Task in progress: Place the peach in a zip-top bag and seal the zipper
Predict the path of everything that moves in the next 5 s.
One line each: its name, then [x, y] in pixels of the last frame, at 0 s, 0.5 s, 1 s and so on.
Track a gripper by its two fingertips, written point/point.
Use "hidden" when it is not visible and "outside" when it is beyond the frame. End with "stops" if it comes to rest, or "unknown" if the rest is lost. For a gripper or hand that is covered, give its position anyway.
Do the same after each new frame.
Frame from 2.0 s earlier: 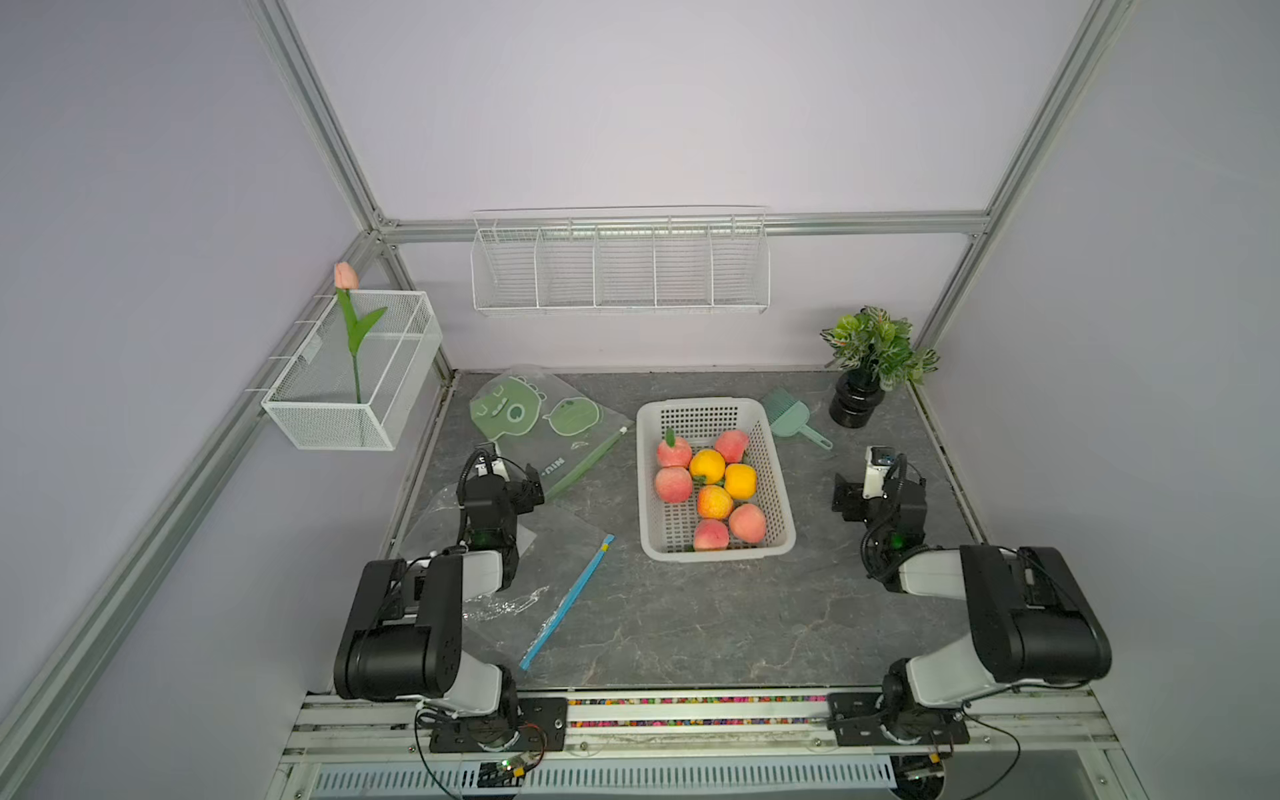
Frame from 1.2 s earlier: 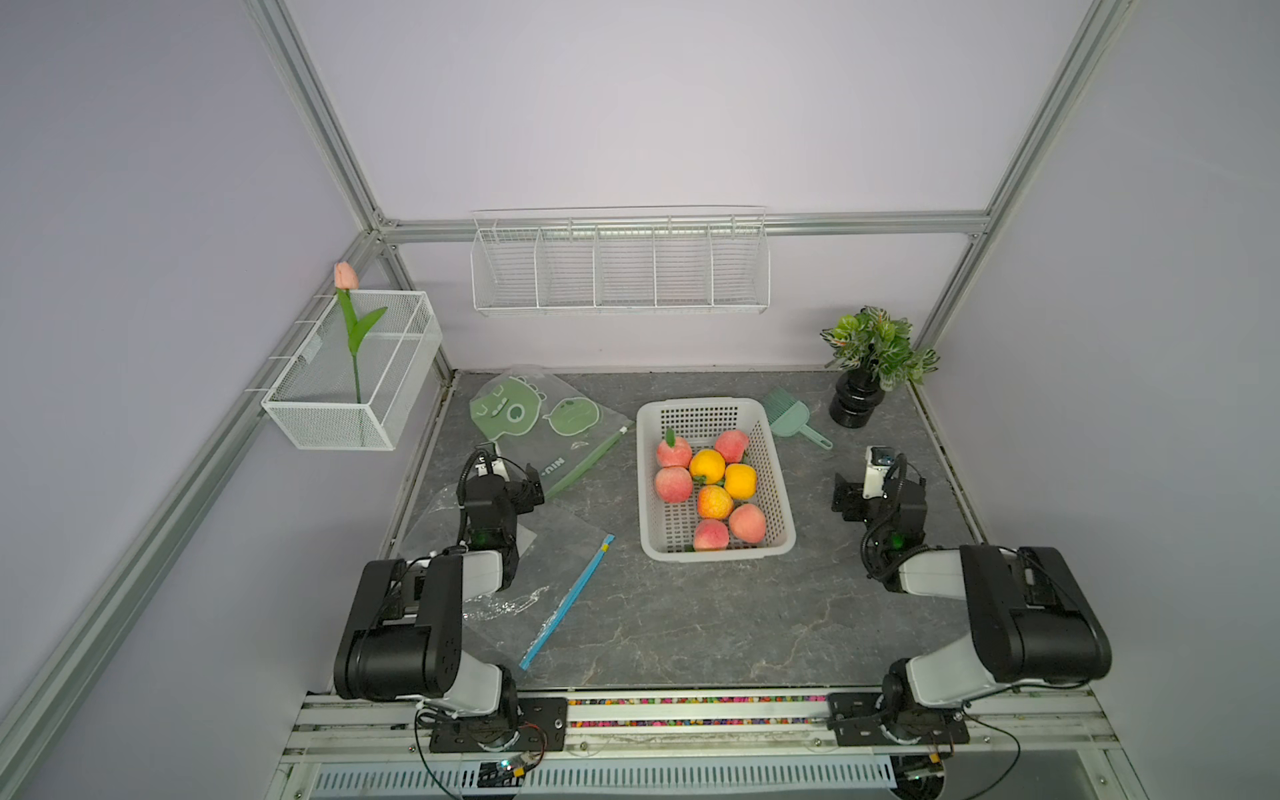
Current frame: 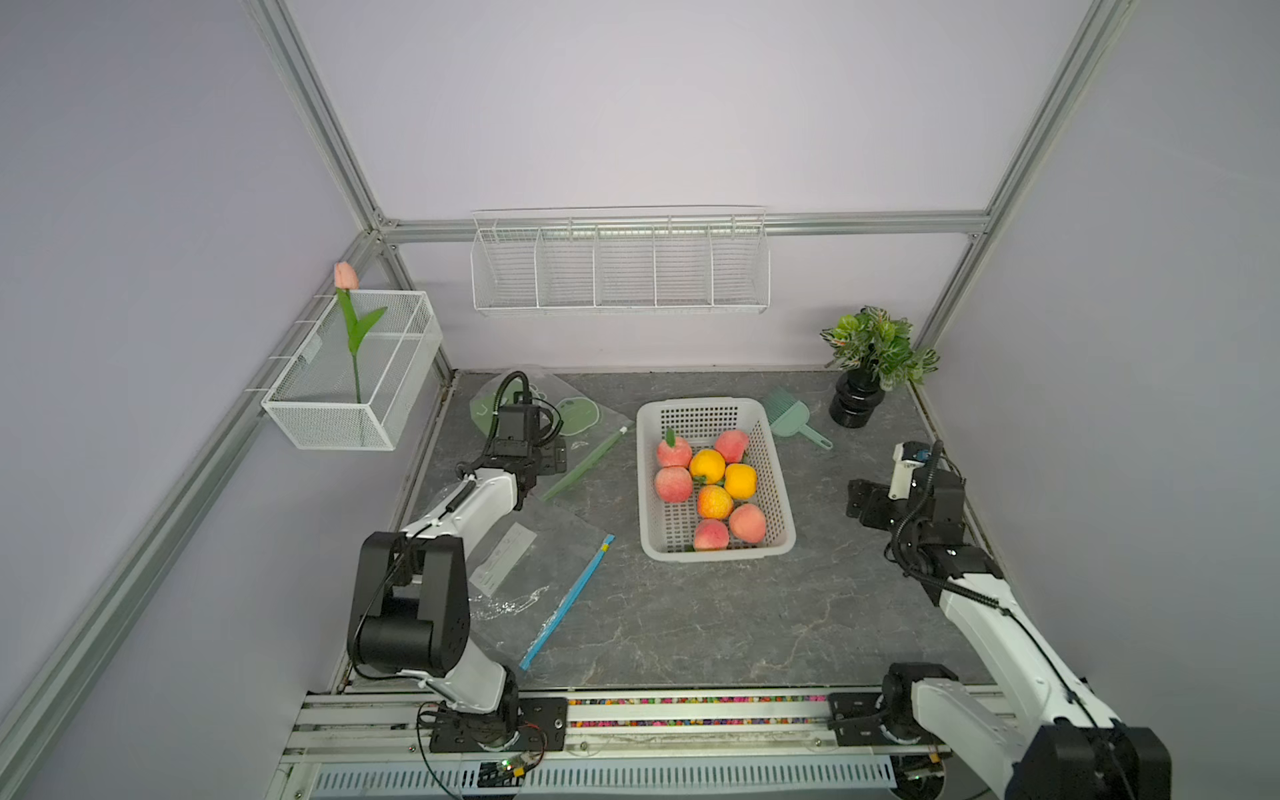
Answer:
robot's left gripper: [509, 450]/[556, 449] [556, 437]/[593, 448] [569, 441]/[598, 454] [569, 443]/[595, 456] [571, 442]/[600, 456] [577, 443]/[606, 458] [579, 445]/[605, 460] [581, 445]/[607, 461] [583, 444]/[606, 459] [584, 444]/[596, 452] [587, 439]/[587, 440]

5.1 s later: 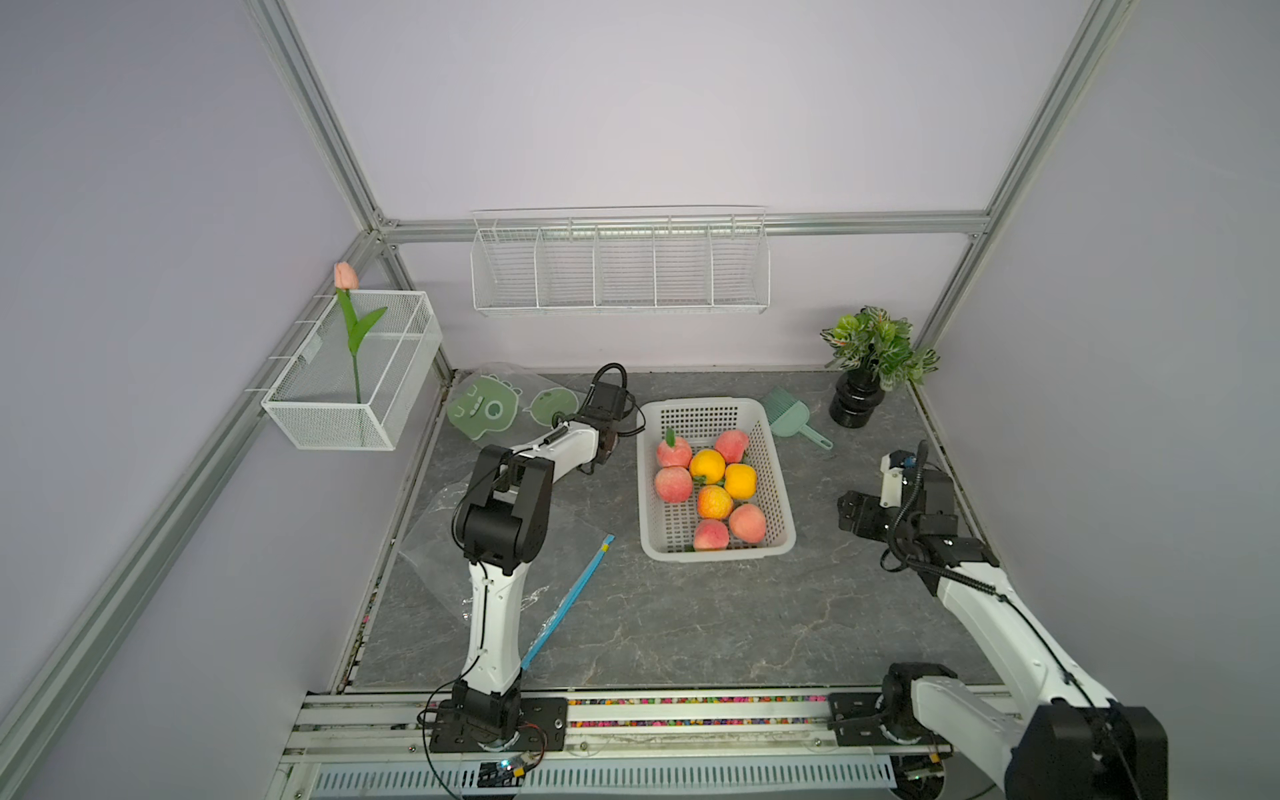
clear zip-top bag with green print: [532, 424] [534, 428] [538, 434] [548, 445] [554, 448] [556, 448] [557, 451] [562, 454] [562, 454] [565, 454] [575, 449]
robot's left gripper: [586, 437]/[587, 437] [575, 414]/[576, 414] [580, 435]/[581, 435] [590, 439]/[591, 439] [596, 441]/[597, 441] [599, 445]/[600, 445] [597, 442]/[598, 442] [595, 454]/[607, 455] [594, 458]/[611, 459] [599, 463]/[600, 464] [598, 442]/[598, 441]
robot's right gripper: [839, 502]/[882, 512] [827, 492]/[869, 499] [758, 482]/[791, 480] [655, 462]/[684, 457] [609, 440]/[630, 439] [600, 433]/[618, 432] [606, 438]/[610, 437] [604, 441]/[606, 441] [604, 439]/[605, 439] [607, 441]/[608, 441] [599, 434]/[616, 431]

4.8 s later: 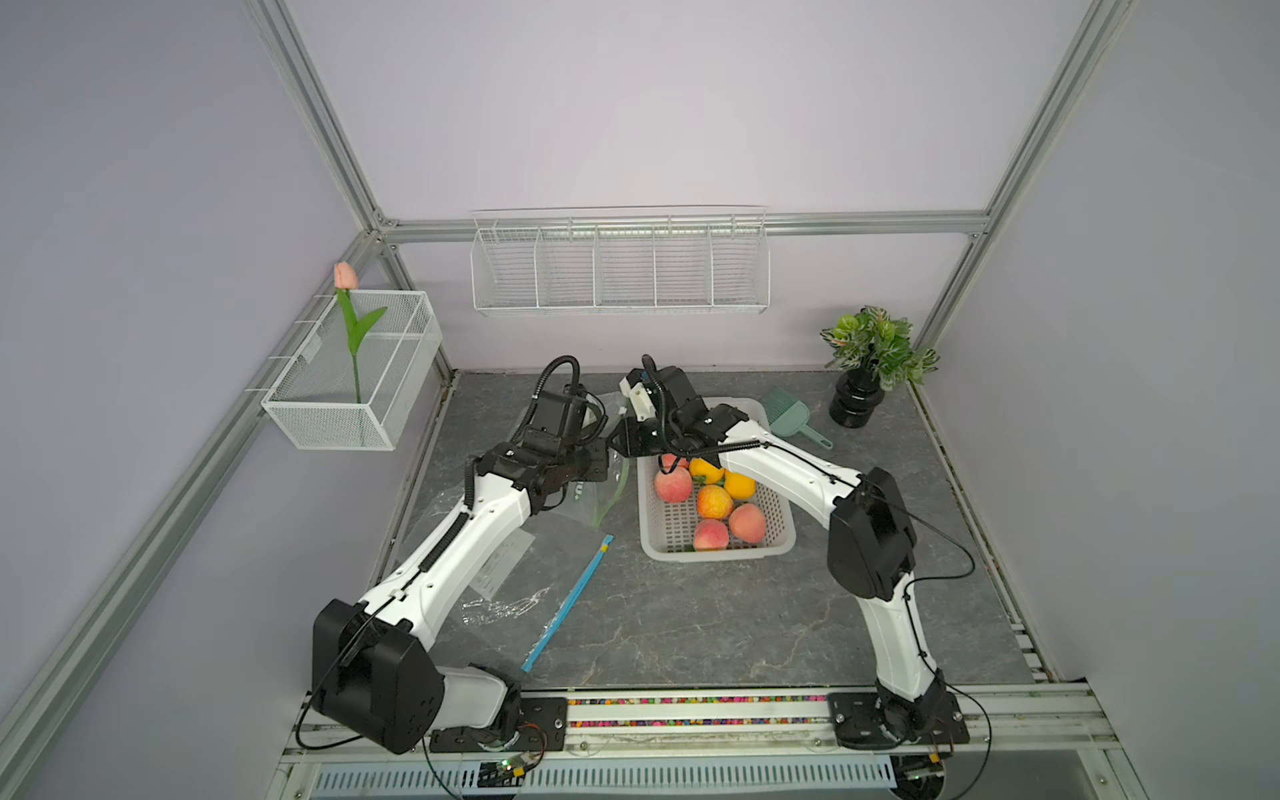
pink peach: [674, 484] [674, 484] [674, 484] [674, 484] [674, 484] [674, 484] [674, 485] [676, 485] [678, 449] [658, 426] [632, 427]
robot's left gripper: [596, 455]/[597, 455] [590, 427]/[590, 427] [576, 428]/[577, 428] [586, 433]/[587, 433] [595, 434]/[595, 434] [598, 433]/[599, 433] [599, 433]/[600, 433] [599, 433]/[600, 433] [601, 429]/[601, 429] [606, 427]/[607, 427] [612, 428]/[612, 428]
robot's right gripper: [607, 442]/[616, 441] [615, 426]/[635, 420] [633, 435]/[657, 428] [632, 441]/[659, 433] [645, 424]/[674, 418] [660, 470]/[694, 461] [658, 483]/[693, 471] [658, 487]/[688, 477] [674, 441]/[702, 439] [645, 434]/[667, 427] [622, 426]/[646, 421]

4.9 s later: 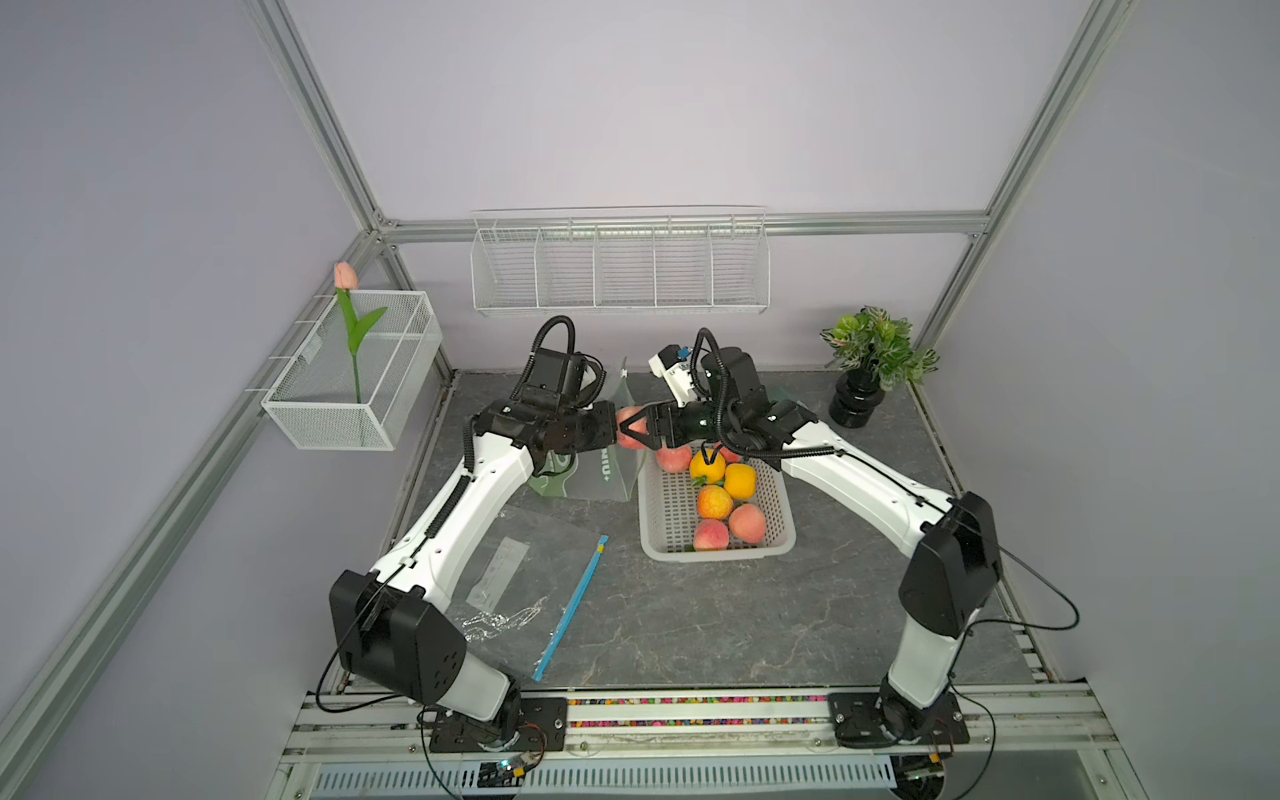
pink peach: [632, 426] [630, 430] [588, 472] [566, 493] [567, 488] [572, 482] stops
yellow-orange peach: [714, 502] [714, 502] [714, 502] [714, 502] [714, 502] [714, 502] [716, 502] [713, 493] [696, 449] [661, 421] [638, 424]
robot's right gripper: [622, 427]/[645, 421] [620, 429]/[650, 423] [614, 430]/[653, 422] [637, 417]/[678, 406] [700, 445]/[743, 435] [691, 494]/[729, 482] [693, 500]/[730, 490] [696, 500]/[726, 492] [688, 432]/[715, 430] [639, 415]/[661, 409] [625, 420]/[653, 413]

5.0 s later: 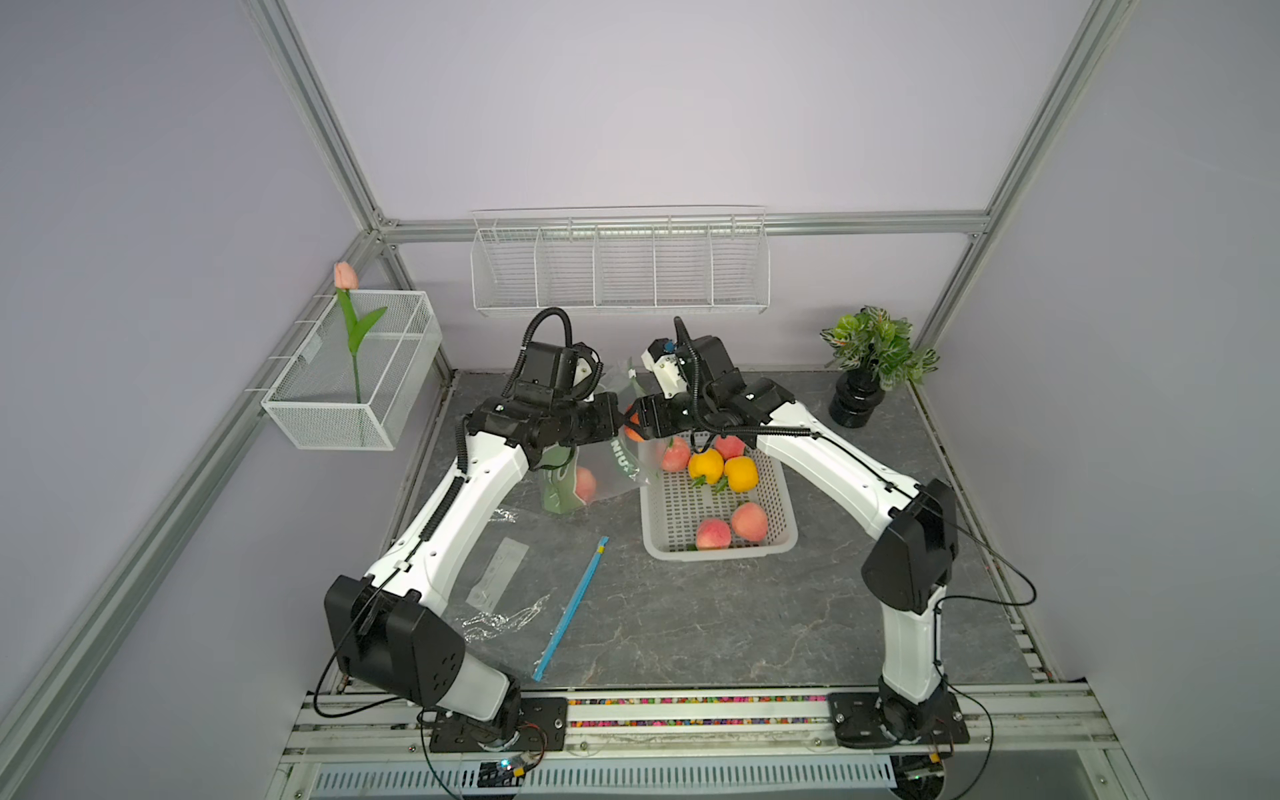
yellow-orange peach: [638, 424] [614, 452] [590, 480] stops
yellow peach with leaf: [706, 466] [706, 466] [706, 466] [706, 466] [706, 466] [706, 466] [708, 468] [703, 434] [689, 401] [651, 400] [639, 426]
robot's right gripper: [625, 420]/[653, 413] [622, 424]/[659, 413] [635, 424]/[673, 411] [695, 418]/[738, 412] [689, 446]/[726, 436] [686, 458]/[719, 446] [689, 467]/[720, 455] [690, 461]/[719, 452] [687, 392]/[716, 387] [635, 400]/[658, 392] [630, 420]/[661, 411]

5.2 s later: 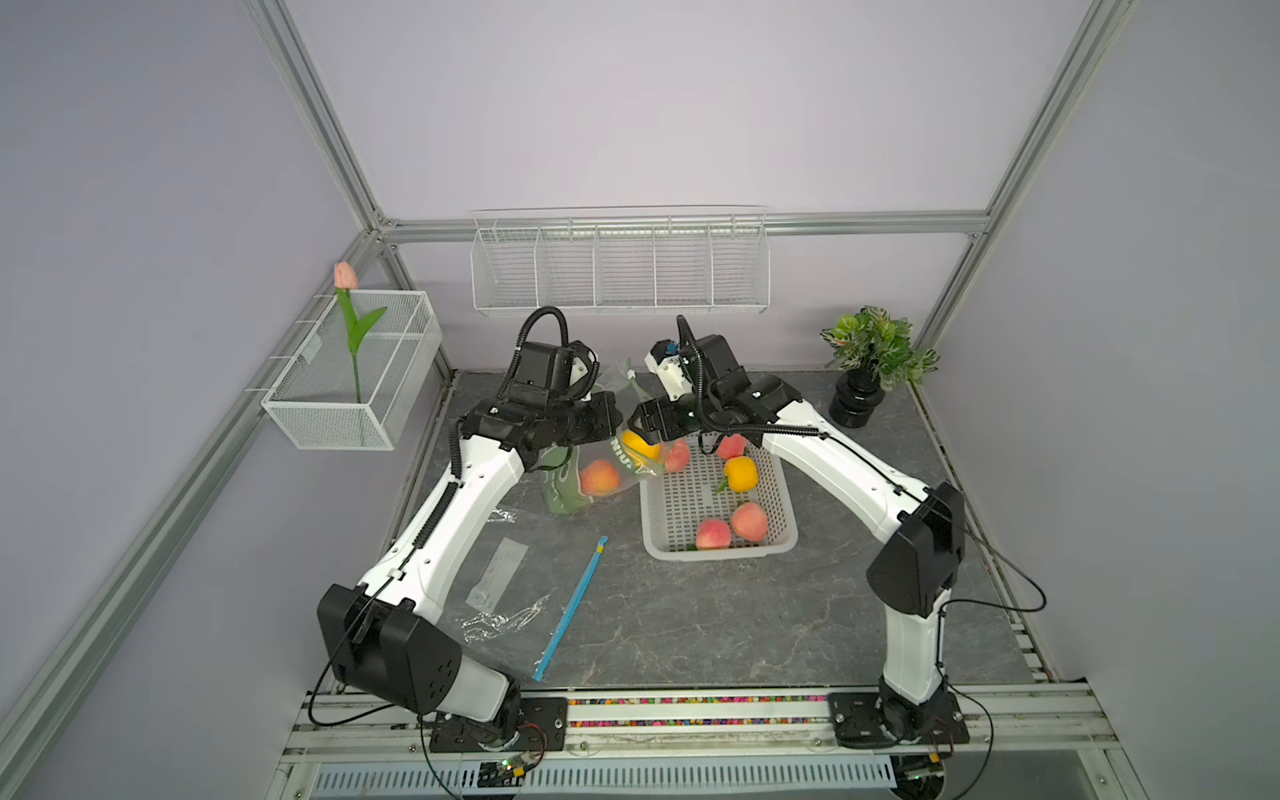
yellow peach with leaf: [640, 442] [617, 467] stops
pink peach with green leaf: [674, 452] [674, 452] [674, 452] [674, 452] [674, 454] [680, 451] [688, 419] [679, 389] [646, 401] [646, 423] [643, 427]
robot's right gripper: [630, 425]/[664, 413] [636, 424]/[670, 411] [683, 404]/[722, 403] [668, 435]/[703, 434] [658, 445]/[692, 445] [659, 452]/[687, 453] [683, 411]/[710, 413] [670, 388]/[693, 387] [633, 402]/[656, 395] [634, 418]/[661, 412] [626, 413]/[659, 409]

